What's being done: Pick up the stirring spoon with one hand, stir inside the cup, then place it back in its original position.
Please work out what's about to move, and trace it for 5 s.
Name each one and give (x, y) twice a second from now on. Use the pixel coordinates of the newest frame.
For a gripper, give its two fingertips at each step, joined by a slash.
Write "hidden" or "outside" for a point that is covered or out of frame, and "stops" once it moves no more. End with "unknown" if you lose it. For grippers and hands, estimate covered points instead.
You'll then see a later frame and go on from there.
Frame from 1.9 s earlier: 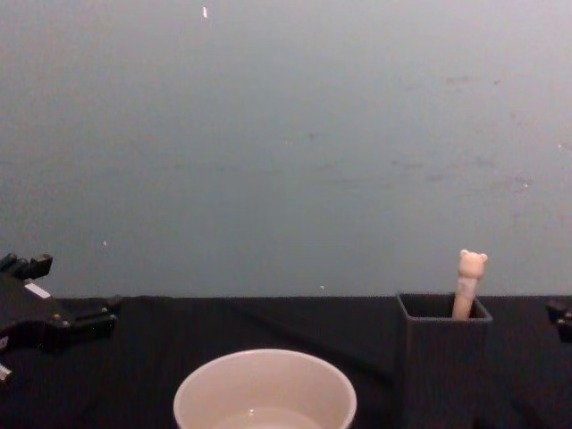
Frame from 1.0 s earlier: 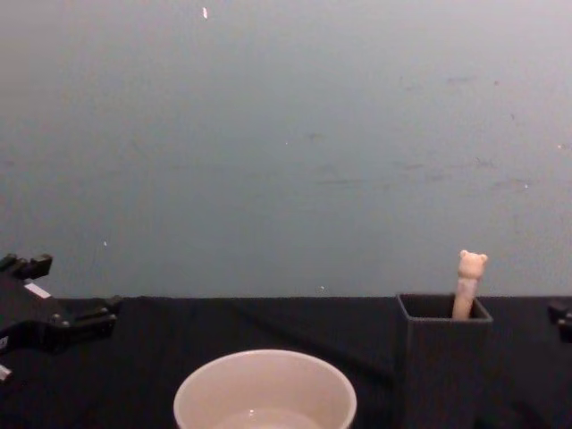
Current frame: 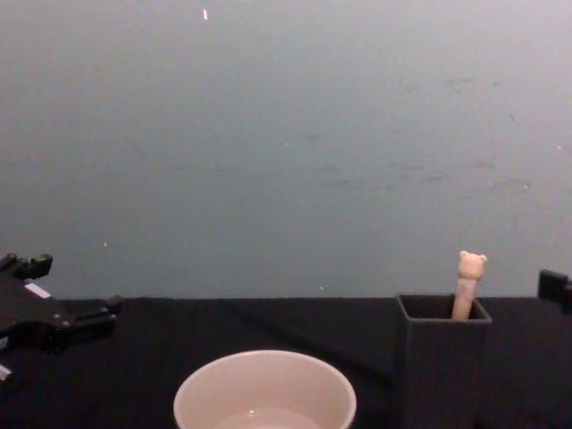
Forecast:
metal spoon with bear-shaped handle: (453, 347) (453, 347) (453, 347) (453, 347) (453, 347) (453, 347) (456, 347) (462, 344) (463, 333) (464, 293) (458, 234)
robot's right gripper: (549, 284)/outside (486, 280)/(538, 263) (453, 278)/(505, 264) (441, 285)/(492, 271) (438, 284)/(490, 271) (441, 283)/(486, 271) (453, 279)/(475, 274) (461, 278)/(472, 275) (460, 272)/(471, 270) (472, 227)/(483, 226) (468, 162)/(479, 162)

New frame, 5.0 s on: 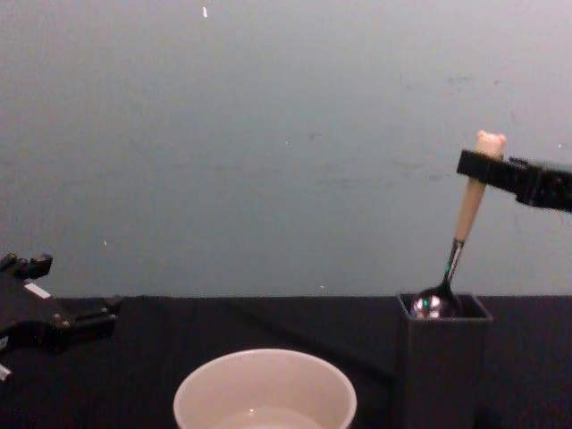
metal spoon with bear-shaped handle: (461, 236) (420, 208) (372, 207) (321, 266) (290, 327) (253, 361) (233, 351) (268, 329) (270, 346) (270, 366) (251, 367)
robot's right gripper: (468, 166)/(480, 166) (442, 113)/(453, 114) (377, 125)/(388, 125) (313, 192)/(324, 189) (278, 253)/(290, 246) (236, 284)/(248, 276) (217, 277)/(230, 271) (254, 257)/(267, 252) (286, 263)/(297, 257) (274, 288)/(286, 281) (227, 296)/(240, 289)

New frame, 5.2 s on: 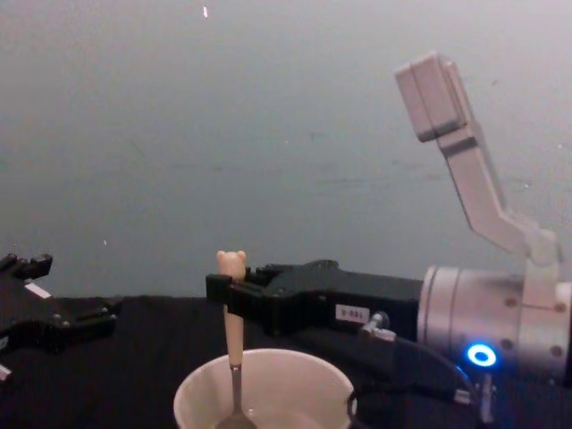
metal spoon with bear-shaped handle: (235, 360) (266, 330) (284, 348) (280, 373) (245, 374) (258, 351) (285, 347) (277, 353) (250, 355) (249, 355) (287, 352)
robot's right gripper: (218, 286)/(231, 279) (249, 260)/(262, 254) (277, 268)/(289, 262) (259, 300)/(271, 292) (219, 304)/(233, 296) (235, 275)/(248, 269) (273, 270)/(285, 265) (257, 299)/(270, 293) (209, 302)/(223, 296) (234, 271)/(247, 267) (283, 268)/(296, 264)

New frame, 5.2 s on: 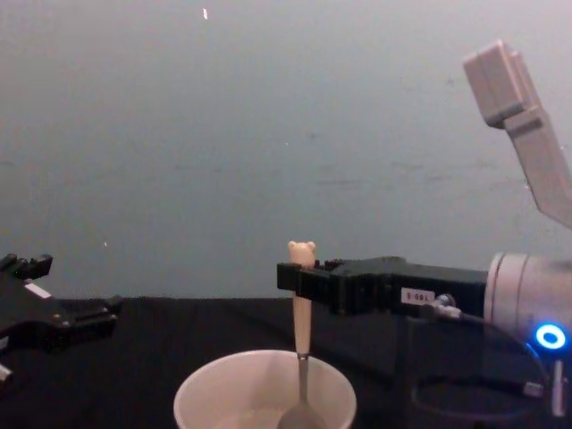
metal spoon with bear-shaped handle: (303, 350) (256, 380) (254, 356) (285, 345) (312, 333) (328, 304) (357, 238) (400, 197) (438, 205) (469, 219) (466, 257)
robot's right gripper: (287, 276)/(299, 272) (237, 302)/(250, 297) (235, 285)/(248, 280) (276, 270)/(288, 267) (300, 263)/(313, 261) (323, 227)/(335, 228) (361, 165)/(373, 168) (419, 116)/(431, 122) (471, 115)/(483, 121) (483, 145)/(495, 150) (475, 184)/(488, 188)

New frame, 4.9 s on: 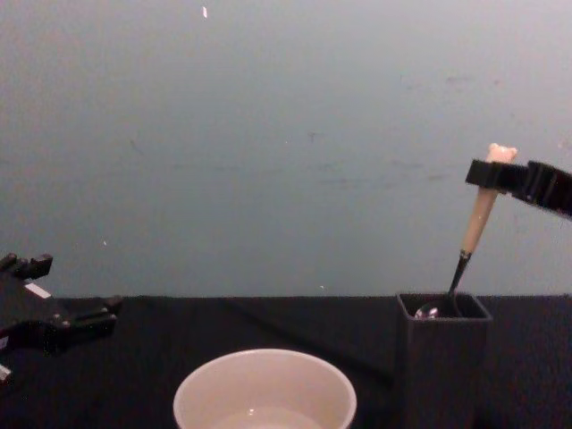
metal spoon with bear-shaped handle: (467, 248) (458, 290) (452, 319) (450, 329) (451, 332) (452, 337) (452, 348) stops
robot's right gripper: (478, 177)/(490, 181) (463, 221)/(475, 224) (452, 252)/(465, 253) (449, 266)/(462, 268) (449, 267)/(462, 268) (444, 265)/(465, 267) (429, 264)/(477, 269) (426, 261)/(485, 265) (490, 162)/(563, 161) (523, 292)/outside (526, 313)/outside

